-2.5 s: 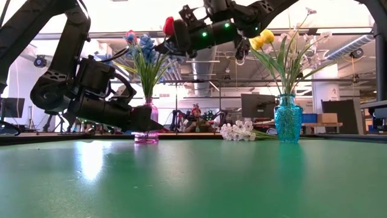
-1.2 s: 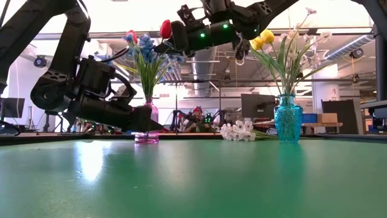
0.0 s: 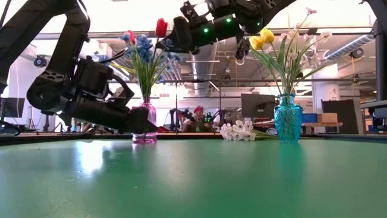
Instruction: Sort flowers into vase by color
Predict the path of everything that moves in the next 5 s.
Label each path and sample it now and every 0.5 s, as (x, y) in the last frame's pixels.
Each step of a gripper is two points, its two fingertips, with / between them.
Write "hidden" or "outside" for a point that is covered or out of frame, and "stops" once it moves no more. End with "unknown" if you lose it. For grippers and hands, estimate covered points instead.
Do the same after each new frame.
robot's left gripper: (144, 128)/(156, 129) (142, 128)/(154, 128) (139, 124)/(152, 124) (139, 119)/(151, 118) (136, 110)/(148, 109) (127, 101)/(139, 99) (128, 98)/(138, 93) (130, 97)/(138, 89) (129, 101)/(137, 93) stops
robot's right gripper: (156, 46)/(162, 49) (160, 42)/(166, 47) (168, 41)/(174, 45) (176, 41)/(181, 45) (177, 42)/(182, 46) (182, 50)/(188, 52) (199, 68)/(203, 64) (221, 100)/(223, 94) (239, 130)/(239, 121) (240, 138)/(238, 131) (239, 136)/(238, 133)

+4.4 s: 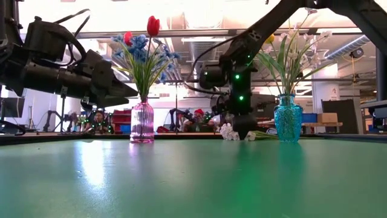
white flower bunch: (253, 133) (253, 133) (241, 132) (221, 131) (212, 131) (212, 131) (211, 129) (206, 119) (200, 105) (191, 75) (194, 50)
robot's left gripper: (129, 101)/(137, 94) (129, 101)/(137, 95) (129, 101)/(137, 95) (129, 101)/(137, 95) (129, 101)/(137, 94) (128, 101)/(137, 95) (128, 100)/(137, 95) (128, 99)/(137, 93) (129, 98)/(138, 92) (135, 93)/(142, 86) (141, 91)/(146, 83)
robot's right gripper: (242, 139)/(240, 130) (239, 137)/(238, 133) (226, 138)/(226, 137) (186, 114)/(186, 114) (203, 114)/(202, 112) (222, 141)/(222, 136) (221, 143)/(220, 141) (219, 139)/(219, 139) (208, 112)/(208, 111) (199, 85)/(198, 85) (198, 57)/(198, 57)

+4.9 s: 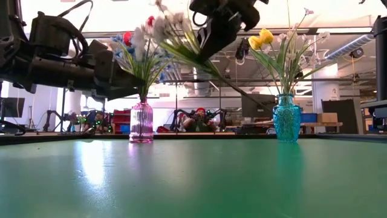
white flower bunch: (190, 55) (207, 29) (233, 7) (262, 4) (278, 9) (287, 15) (286, 23) (286, 32) (287, 47) (287, 63) (287, 64)
robot's left gripper: (139, 91)/(145, 84) (153, 92)/(154, 84) (177, 67)/(179, 58) (218, 76)/(226, 71) (234, 75)/(243, 72) (240, 77)/(250, 76) (240, 78)/(250, 76) (240, 78)/(250, 76) (239, 78)/(250, 76) (239, 78)/(250, 76) (241, 70)/(252, 67)
robot's right gripper: (199, 62)/(199, 62) (202, 27)/(202, 27) (230, 7)/(230, 7) (262, 0)/(262, 0) (282, 9)/(282, 9) (284, 13)/(284, 13) (283, 21)/(284, 21) (283, 31)/(283, 31) (282, 33)/(285, 34) (279, 46)/(289, 49) (283, 45)/(296, 51)

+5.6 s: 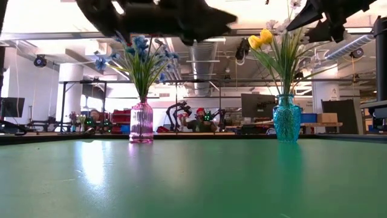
robot's left gripper: (230, 30)/(236, 21) outside outside outside (153, 14)/outside (127, 27)/(114, 13) (112, 39)/(111, 38) (107, 44)/(107, 44) (100, 52)/(100, 52) (95, 48)/(95, 48) (94, 52)/(94, 52)
robot's right gripper: (286, 33)/(295, 45) (284, 9)/(287, 25) outside outside outside outside outside outside outside (321, 4)/(306, 20) (320, 14)/(305, 29)

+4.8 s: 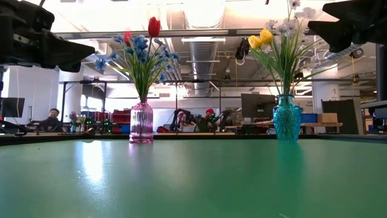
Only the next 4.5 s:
robot's left gripper: (92, 51)/(92, 51) (97, 57)/(97, 57) (98, 62)/(98, 62) (99, 68)/(99, 68) (99, 73)/(99, 73) (100, 77)/(100, 77) (100, 80)/(100, 80) stops
robot's right gripper: (320, 18)/(305, 31) (318, 23)/(303, 37) (319, 32)/(303, 49) (320, 27)/(304, 46) (316, 51)/(303, 62) (339, 52)/(309, 60) stops

